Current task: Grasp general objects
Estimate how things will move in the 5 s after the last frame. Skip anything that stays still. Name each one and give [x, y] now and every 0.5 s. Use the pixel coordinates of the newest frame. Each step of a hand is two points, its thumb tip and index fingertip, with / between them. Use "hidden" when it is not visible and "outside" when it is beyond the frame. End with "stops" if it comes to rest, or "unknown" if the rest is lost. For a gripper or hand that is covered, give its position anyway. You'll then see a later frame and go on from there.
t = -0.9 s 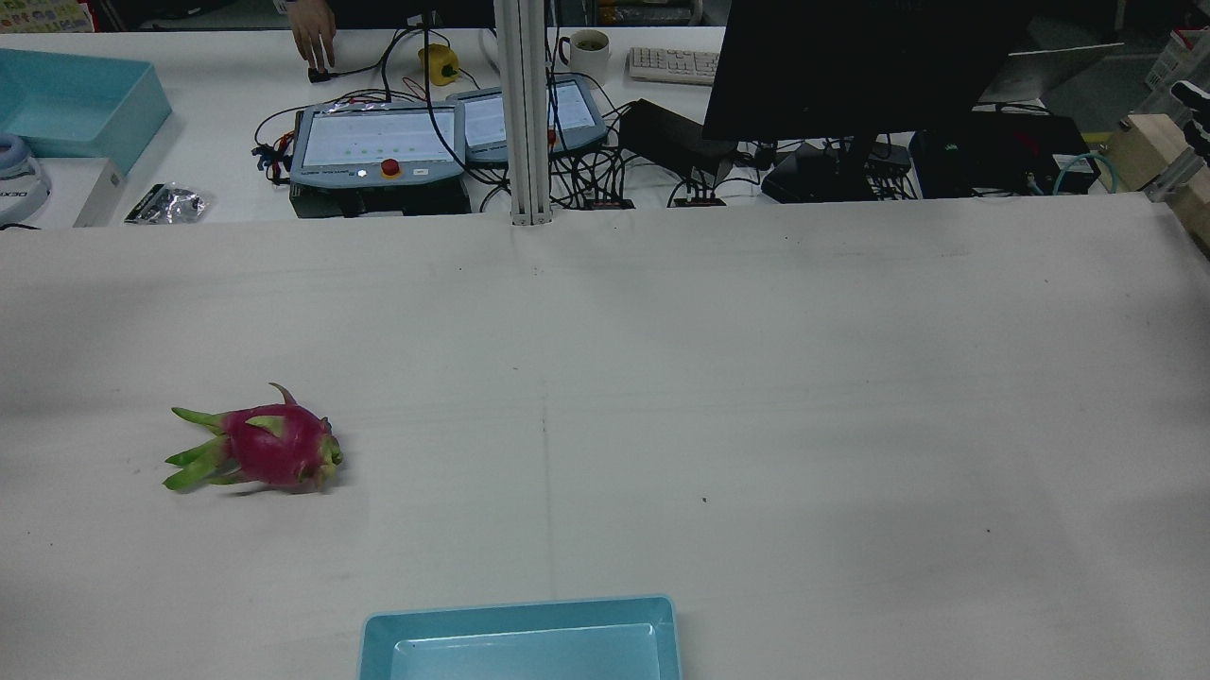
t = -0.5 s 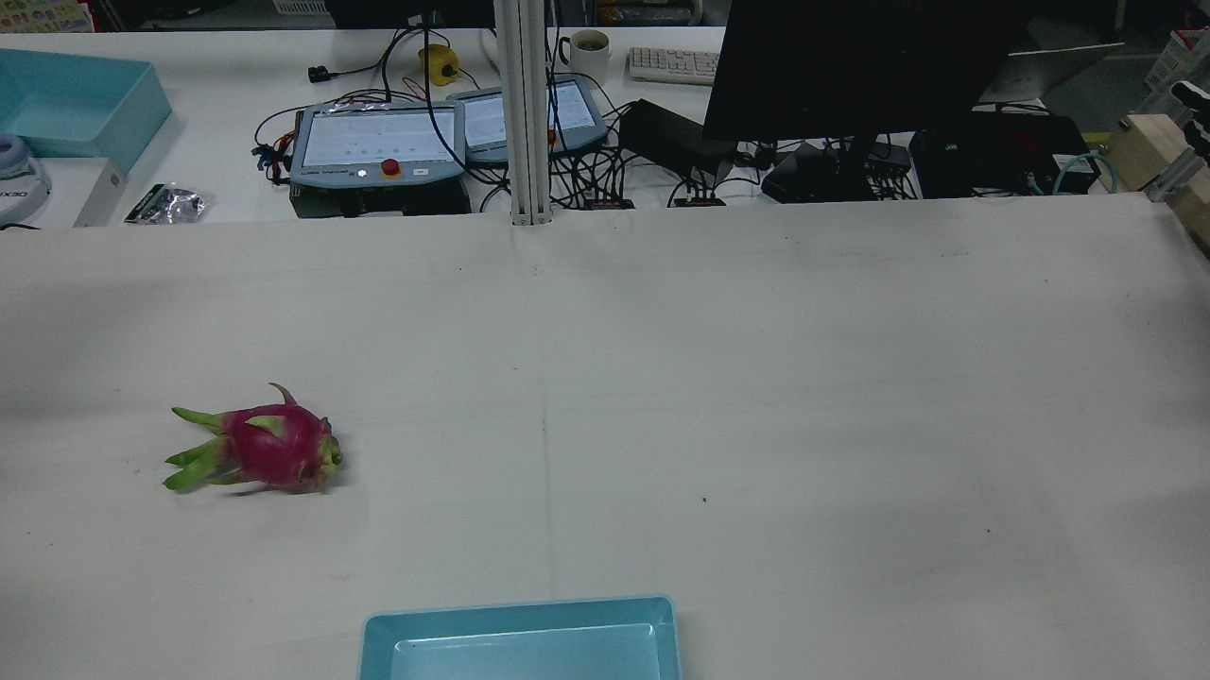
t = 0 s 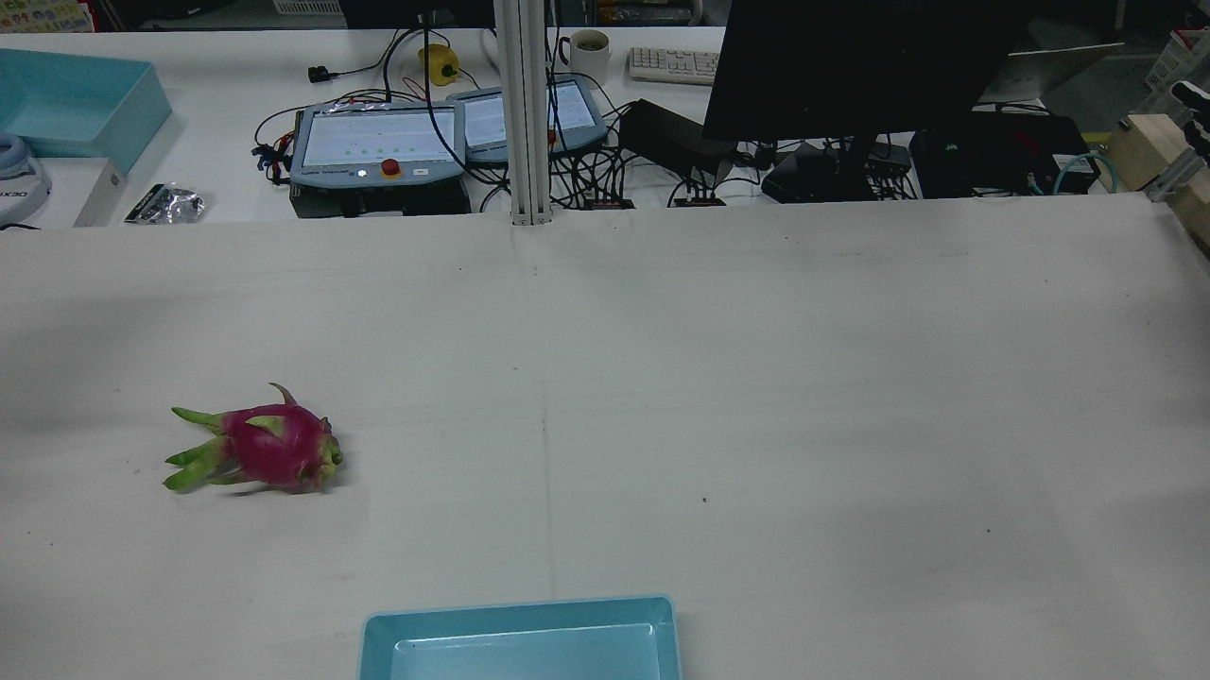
pink dragon fruit: [268, 444] [268, 444] [268, 444] [268, 444] [268, 444] [270, 444] [271, 445] [272, 447] [318, 445] [424, 465] [482, 515]
metal reacher tool: hidden hidden [204, 26] [173, 16] hidden hidden hidden hidden hidden hidden hidden
white five-fingered robot hand: outside [45, 391]/[104, 206] [125, 448]/[189, 265] [205, 498]/[271, 325] [242, 503]/[301, 347] [261, 495]/[319, 353] [263, 491]/[315, 372] [261, 491]/[304, 399] [298, 488]/[346, 403] [380, 506]/[454, 418] [431, 555]/[518, 463]

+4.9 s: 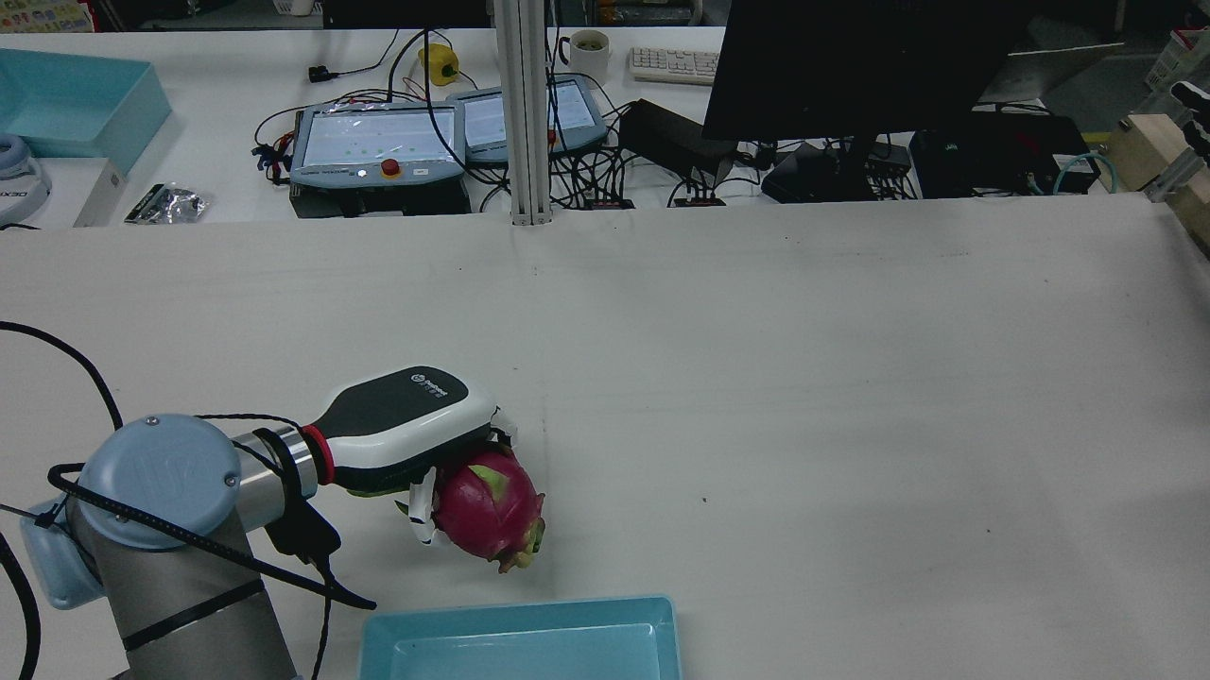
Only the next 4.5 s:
pink dragon fruit: [478, 501] [499, 573] [508, 598] [535, 606] [533, 631] [520, 655] [486, 674] [466, 678] [439, 678] [435, 678]
metal reacher tool: hidden [136, 13] [94, 15] hidden [147, 15] [199, 44] [222, 94] [228, 94] [232, 80] [228, 90]
white five-fingered robot hand: [429, 540]/[514, 448] [440, 612]/[535, 522] [459, 637]/[546, 545] [479, 646]/[578, 546] [472, 676]/[582, 575] [449, 678]/[577, 615] [464, 678]/[636, 590] [491, 589]/[658, 435] [346, 294]/[481, 148] [107, 249]/[177, 94]
human hand on the left: outside outside outside outside outside [251, 13]/[240, 19] [251, 65]/[242, 84] [273, 15]/[258, 21] outside outside
human hand on the right: outside [679, 55]/[694, 59] [677, 96]/[701, 109] [672, 107]/[691, 113] outside outside [314, 6]/[304, 15] [296, 4]/[287, 10] [323, 37]/[307, 41] [327, 62]/[312, 64]

